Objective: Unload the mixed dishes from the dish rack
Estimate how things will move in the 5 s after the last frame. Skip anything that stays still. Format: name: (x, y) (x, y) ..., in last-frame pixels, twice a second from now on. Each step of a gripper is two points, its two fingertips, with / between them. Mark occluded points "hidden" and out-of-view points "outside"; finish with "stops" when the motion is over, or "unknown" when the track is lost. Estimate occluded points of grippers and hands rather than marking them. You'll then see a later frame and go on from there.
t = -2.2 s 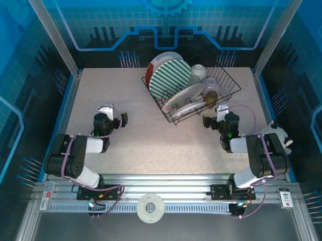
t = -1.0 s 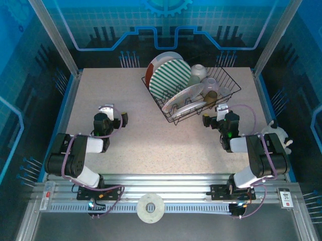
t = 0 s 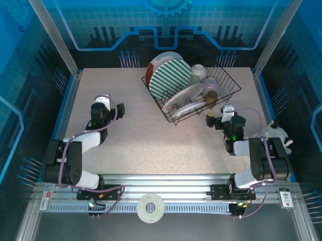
black wire dish rack: (190, 90) (190, 90) (190, 90) (190, 90) (190, 90) (190, 90) (190, 90) (190, 90) (190, 90) (182, 96) (175, 102)
white plate with blue, pink and rust patches: (165, 71) (165, 71) (165, 71) (165, 71) (165, 71) (165, 71) (165, 71) (165, 71) (165, 71) (157, 77) (149, 83)
green and white striped plate: (170, 79) (170, 79) (170, 79) (170, 79) (170, 79) (170, 79) (170, 79) (170, 79) (170, 79) (163, 85) (156, 91)
white plate with floral rim: (183, 98) (183, 98) (183, 98) (183, 98) (183, 98) (183, 98) (183, 98) (183, 98) (183, 98) (175, 106) (167, 113)
small white plate: (189, 109) (189, 109) (189, 109) (189, 109) (189, 109) (189, 109) (189, 109) (189, 109) (189, 109) (180, 117) (172, 125)
white bowl: (198, 73) (198, 73) (198, 73) (198, 73) (198, 73) (198, 73) (198, 73) (198, 73) (198, 73) (192, 79) (186, 84)
pale green cup: (193, 84) (193, 84) (193, 84) (193, 84) (193, 84) (193, 84) (193, 84) (193, 84) (193, 84) (186, 91) (179, 97)
lilac bowl: (210, 86) (210, 86) (210, 86) (210, 86) (210, 86) (210, 86) (210, 86) (210, 86) (210, 86) (203, 93) (197, 99)
amber cup: (210, 98) (210, 98) (210, 98) (210, 98) (210, 98) (210, 98) (210, 98) (210, 98) (210, 98) (203, 106) (196, 113)
clear glass: (224, 93) (224, 93) (224, 93) (224, 93) (224, 93) (224, 93) (224, 93) (224, 93) (224, 93) (217, 100) (211, 107)
robot's left gripper: (102, 105)/(120, 105) (100, 100)/(116, 93) (137, 105)/(152, 98) (152, 102)/(160, 97) (154, 100)/(159, 97) (154, 99)/(160, 96) (150, 103)/(156, 99) (152, 100)/(157, 97) (154, 101)/(155, 100) (145, 104)/(146, 104) (138, 115)/(139, 115)
robot's right gripper: (209, 114)/(226, 111) (218, 104)/(235, 105) (224, 92)/(237, 98) (220, 101)/(234, 104) (216, 107)/(230, 109) (216, 107)/(231, 111) (215, 107)/(230, 111) (216, 107)/(230, 111) (219, 107)/(233, 113) stops

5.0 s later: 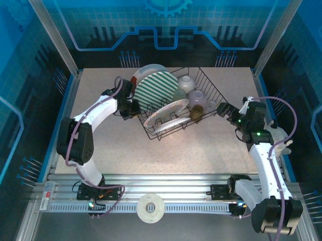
white plate with blue, pink and rust patches: (149, 83) (147, 89) (147, 92) (146, 92) (145, 93) (144, 93) (144, 93) (144, 93) (144, 93) (140, 87) (133, 78)
green and white striped plate: (156, 91) (154, 99) (155, 101) (156, 102) (156, 103) (156, 104) stops
white plate with floral rim: (167, 113) (167, 120) (171, 122) (171, 120) (171, 119) (172, 118) (172, 118) (172, 118) (176, 118) stops
small white plate: (172, 125) (174, 131) (177, 133) (178, 132) (178, 130) (179, 129) (179, 129) (179, 129) (184, 128) stops
white bowl: (186, 84) (183, 88) (182, 88) (180, 87) (178, 86) (177, 85) stops
pale green cup: (179, 97) (178, 102) (180, 104) (179, 103) stops
lilac bowl: (197, 99) (196, 102) (195, 102) (194, 100) (193, 98) (192, 96) stops
amber cup: (196, 113) (197, 116) (199, 116) (198, 114) (198, 111) (197, 110) (197, 110) (197, 110) (199, 107) stops
clear glass: (211, 107) (210, 108) (211, 106) (210, 104) (209, 101) (209, 99) (209, 99) (209, 99) (208, 96) stops
robot's left gripper: (138, 115)/(139, 115) (139, 126)/(140, 125) (141, 127)/(143, 126) (136, 130)/(145, 125) (114, 109)/(129, 105) (123, 86)/(133, 87) (128, 85)/(134, 86) (131, 85)/(132, 85) (130, 87)/(131, 87) (126, 83)/(126, 83) (118, 76)/(119, 76)
robot's right gripper: (220, 106)/(234, 115) (210, 114)/(222, 123) (201, 104)/(212, 113) (200, 95)/(210, 105) (212, 88)/(222, 98) (218, 92)/(229, 99) (217, 102)/(228, 106) (216, 103)/(227, 108) (215, 104)/(226, 108) (213, 104)/(224, 108) (212, 103)/(223, 107)

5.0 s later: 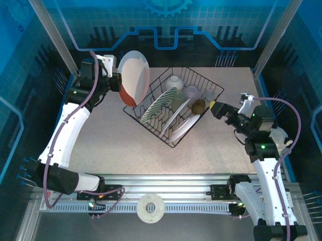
white plate with blue, pink and rust patches: (133, 78) (125, 66) (137, 56) (155, 56) (157, 58) (159, 60) (159, 62) (162, 64) (171, 63) (199, 55) (227, 54)
robot's left gripper: (119, 76)/(119, 77) (105, 68)/(105, 68) (112, 60)/(112, 60) (126, 59)/(126, 59) (127, 62)/(127, 62) (128, 64)/(129, 64) (129, 66)/(129, 65) (130, 69)/(130, 69) (132, 70)/(133, 64) (130, 73)/(132, 66) (128, 92)/(132, 88)
robot's right gripper: (212, 103)/(223, 107) (211, 99)/(222, 102) (206, 92)/(213, 92) (200, 80)/(201, 79) (188, 69)/(190, 70) (185, 72)/(189, 75) (187, 70)/(189, 72) (187, 71)/(188, 72) (196, 72)/(196, 72) (220, 67)/(220, 67) (243, 66)/(244, 66)

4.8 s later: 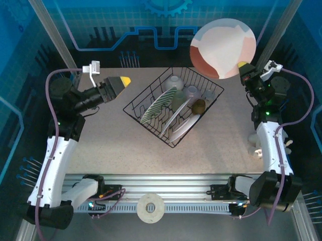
white plate with blue, pink and rust patches: (223, 49) (233, 61) (237, 73) (238, 75) (236, 78) (233, 81) stops
robot's left gripper: (127, 83)/(130, 80) (131, 99)/(135, 95) (134, 103)/(139, 99) (136, 105)/(140, 100) (136, 106)/(141, 101) (135, 107)/(141, 102) (133, 108)/(141, 104) (130, 103)/(141, 102) (135, 98)/(151, 102) (138, 97)/(154, 106) (145, 99)/(157, 109)
robot's right gripper: (240, 64)/(240, 64) (244, 72)/(244, 73) (245, 83)/(245, 83) (245, 82)/(245, 82) (242, 86)/(242, 87) (239, 87)/(240, 93) (236, 83)/(239, 98) (240, 68)/(244, 84) (240, 69)/(249, 83) (228, 101)/(241, 106) (217, 117)/(228, 119)

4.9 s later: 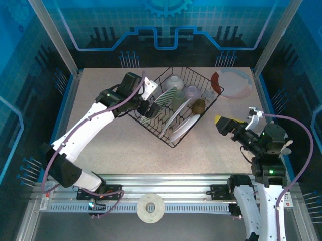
green and white striped plate: (158, 105) (158, 105) (158, 105) (158, 103) (151, 95) (155, 88) (162, 82) (168, 80) (168, 84) stops
robot's left gripper: (144, 98)/(157, 109) (151, 98)/(158, 105) (155, 100)/(156, 101) (156, 99)/(156, 99) (146, 91)/(146, 92) (128, 83)/(129, 83) (135, 74)/(136, 73) (143, 79)/(143, 79) (143, 83)/(143, 83) stops
robot's right gripper: (218, 116)/(228, 119) (215, 119)/(225, 121) (215, 120)/(224, 122) (215, 121)/(223, 123) (214, 121)/(223, 122) (213, 119)/(221, 120) (209, 107)/(214, 109) (193, 96)/(196, 99) (191, 92)/(194, 94) (194, 92)/(195, 93) (195, 92)/(195, 92)

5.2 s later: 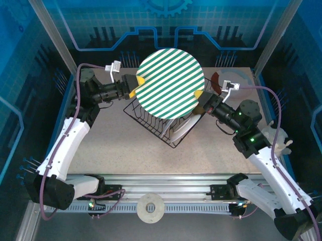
green and white striped plate: (170, 84) (207, 64) (232, 60) (240, 60) (239, 72) (238, 82) (235, 81) (233, 82) (232, 84) stops
robot's left gripper: (141, 86)/(144, 81) (137, 90)/(140, 88) (138, 103)/(142, 103) (140, 109)/(146, 110) (142, 110)/(148, 111) (146, 113)/(151, 114) (148, 114)/(153, 116) (147, 115)/(153, 116) (147, 116)/(153, 118) (153, 119)/(164, 125) (162, 119)/(175, 130)
robot's right gripper: (196, 92)/(197, 92) (226, 78)/(227, 78) (244, 72)/(244, 72) (249, 71)/(249, 72) (247, 84)/(247, 84) (243, 91)/(243, 92) (242, 89)/(242, 90) (237, 90)/(238, 96) (234, 85)/(237, 100) (235, 79)/(241, 94) (234, 80)/(244, 94)

